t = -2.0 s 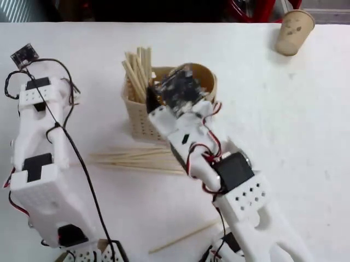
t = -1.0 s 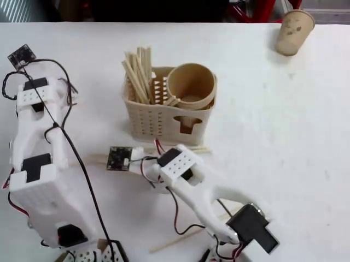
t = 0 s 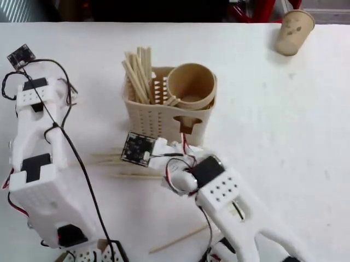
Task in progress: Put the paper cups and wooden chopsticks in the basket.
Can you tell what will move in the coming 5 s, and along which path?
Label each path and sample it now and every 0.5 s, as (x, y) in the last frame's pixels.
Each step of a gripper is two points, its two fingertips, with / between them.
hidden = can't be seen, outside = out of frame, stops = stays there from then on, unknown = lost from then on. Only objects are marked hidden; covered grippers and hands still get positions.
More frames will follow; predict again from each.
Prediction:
wooden chopstick: (149, 154) (150, 155) (164, 151) (164, 130) (128, 70) (124, 50) (142, 71) (145, 89) stops
right gripper: (163, 167)/(168, 152) (160, 163)/(163, 154) (164, 154)/(166, 149) (160, 132)/(163, 127) (127, 74)/(132, 69) (122, 55)/(128, 51) (145, 75)/(155, 70) (153, 109)/(164, 98) (151, 167)/(153, 151) (150, 162)/(151, 153) (150, 163)/(151, 155)

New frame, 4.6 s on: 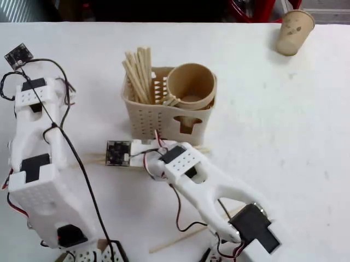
wooden chopstick: (159, 150) (156, 154) (153, 158) (152, 159) (152, 159) (152, 158) (152, 155) (153, 157) (159, 153) (158, 110) (145, 52)
right gripper: (150, 162)/(151, 153) (151, 164)/(151, 155) (151, 166)/(151, 157) (152, 170)/(152, 158) (152, 170)/(152, 159) (154, 164)/(155, 158) (157, 160)/(158, 155) (157, 160)/(158, 155) (160, 156)/(161, 151) (156, 113)/(160, 109) (142, 58)/(150, 54)

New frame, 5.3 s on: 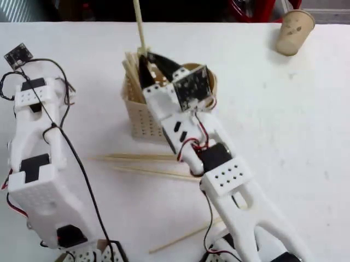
beige plastic basket: (168, 107) (168, 107) (168, 107) (168, 107) (168, 107) (168, 107) (168, 107) (168, 107) (168, 107) (166, 110) (156, 124)
stack of paper cups: (190, 95) (190, 95) (190, 95) (190, 95) (190, 95) (190, 95) (190, 95) (190, 95) (190, 95) (188, 101) (178, 127)
wooden chopstick: (145, 89) (145, 89) (145, 89) (145, 89) (145, 89) (145, 89) (145, 89) (145, 89) (145, 89) (142, 95) (130, 125)
wooden chopstick: (144, 50) (146, 74) (148, 88) (148, 88) (148, 88) (148, 88) (148, 88) (148, 88) (148, 88) (144, 94) (132, 123)
wooden chopstick: (153, 172) (153, 172) (153, 172) (153, 172) (153, 172) (155, 160) (142, 107) (131, 63) (137, 76) (139, 97) (126, 128)
right gripper: (142, 56)/(148, 53) (154, 90)/(165, 83) (160, 126)/(170, 115) (156, 164)/(159, 151) (154, 175)/(154, 170) (160, 165)/(162, 160) (139, 107)/(144, 103) (130, 69)/(136, 64) (139, 74)/(151, 65) (153, 107)/(170, 91) (150, 148)/(162, 134)

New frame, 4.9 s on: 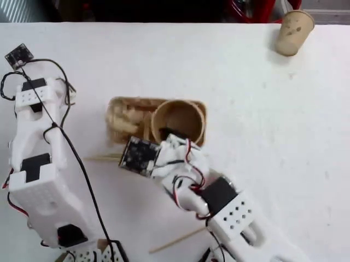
beige plastic basket: (157, 122) (153, 130) (149, 130) (145, 109) (151, 139) (151, 139) (150, 139) (148, 139) (148, 139) (147, 136) (143, 123)
stack of paper cups: (178, 123) (177, 139) (175, 141) (173, 113) (186, 179) (187, 179) (187, 179) stops
wooden chopstick: (129, 120) (131, 144) (131, 154) (129, 132) (149, 192) (151, 195) (153, 196) (154, 197) (154, 198) (152, 195) (147, 185)
wooden chopstick: (131, 118) (134, 143) (135, 153) (132, 130) (155, 190) (156, 192) (157, 194) (158, 196) (158, 196) (156, 194) (152, 183)
wooden chopstick: (126, 123) (126, 148) (125, 158) (124, 135) (142, 194) (144, 196) (145, 198) (147, 199) (147, 200) (144, 197) (141, 187)
left gripper: (51, 109)/(67, 96) (51, 109)/(67, 96) (51, 109)/(67, 96) (51, 109)/(67, 96) (57, 107)/(74, 98) (87, 102)/(106, 111) (108, 133)/(121, 147) (129, 164)/(136, 182) (142, 176)/(146, 191) (143, 158)/(147, 170) (133, 140)/(138, 151)
right gripper: (149, 144)/(161, 130) (155, 163)/(166, 149) (159, 166)/(169, 153) (153, 117)/(164, 102) (156, 115)/(168, 94) (201, 143)/(219, 129) (204, 152)/(220, 140) (206, 162)/(222, 151) (208, 164)/(223, 153) (211, 165)/(227, 154) (214, 165)/(230, 154)

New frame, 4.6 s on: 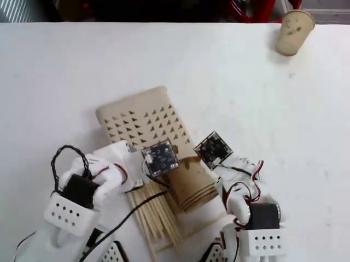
beige plastic basket: (147, 135) (142, 120) (137, 105) (143, 108) (136, 101) (115, 80) (105, 78) (99, 81) (92, 83) stops
stack of paper cups: (189, 182) (188, 182) (186, 181) (185, 181) (190, 178) (199, 173) stops
single paper cup: (295, 33) (292, 41) (290, 49) (264, 88) (248, 112) stops
wooden chopstick: (151, 194) (146, 183) (142, 171) (148, 166) (151, 168) (146, 170) stops
wooden chopstick: (156, 193) (151, 181) (146, 169) (153, 164) (161, 162) (162, 160) stops
wooden chopstick: (144, 196) (140, 185) (136, 173) (142, 167) (144, 168) (139, 169) stops
left gripper: (142, 153)/(147, 165) (130, 137)/(136, 148) (118, 121)/(125, 130) (113, 112)/(119, 120) (106, 94)/(112, 100) (95, 67)/(102, 70) (78, 63)/(89, 65) (60, 64)/(75, 65) (42, 66)/(62, 66) (35, 69)/(57, 69) (32, 72)/(55, 71)
right gripper: (212, 165)/(227, 154) (215, 165)/(230, 154) (217, 166)/(233, 154) (220, 167)/(235, 155) (222, 168)/(237, 156) (223, 169)/(239, 157) (225, 168)/(241, 156) (227, 167)/(243, 156) (228, 166)/(245, 155) (218, 180)/(232, 164) (205, 198)/(215, 176)

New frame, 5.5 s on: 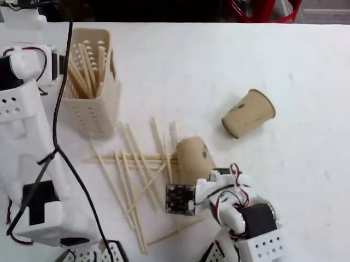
stack of paper cups: (199, 169) (202, 133) (201, 133) (200, 133) (200, 132) (192, 122) (152, 78) (90, 42) (84, 44) (80, 44) (78, 44)
single paper cup: (249, 114) (252, 114) (256, 118) (258, 120) stops
wooden chopstick: (145, 166) (146, 153) stops
wooden chopstick: (138, 166) (139, 153) stops
left gripper: (34, 70)/(57, 69) (22, 73)/(44, 71) (21, 73)/(43, 71) (21, 73)/(43, 71) (17, 73)/(37, 71) (0, 76)/(15, 72) outside (1, 111)/(15, 98) stops
right gripper: (200, 189)/(212, 171) (206, 153)/(222, 138) (199, 154)/(212, 137) (196, 150)/(207, 132) (199, 142)/(208, 125) (201, 126)/(208, 118) (167, 83)/(174, 77) (106, 43)/(112, 37) (97, 40)/(104, 35) (91, 39)/(99, 33) (85, 39)/(95, 30)

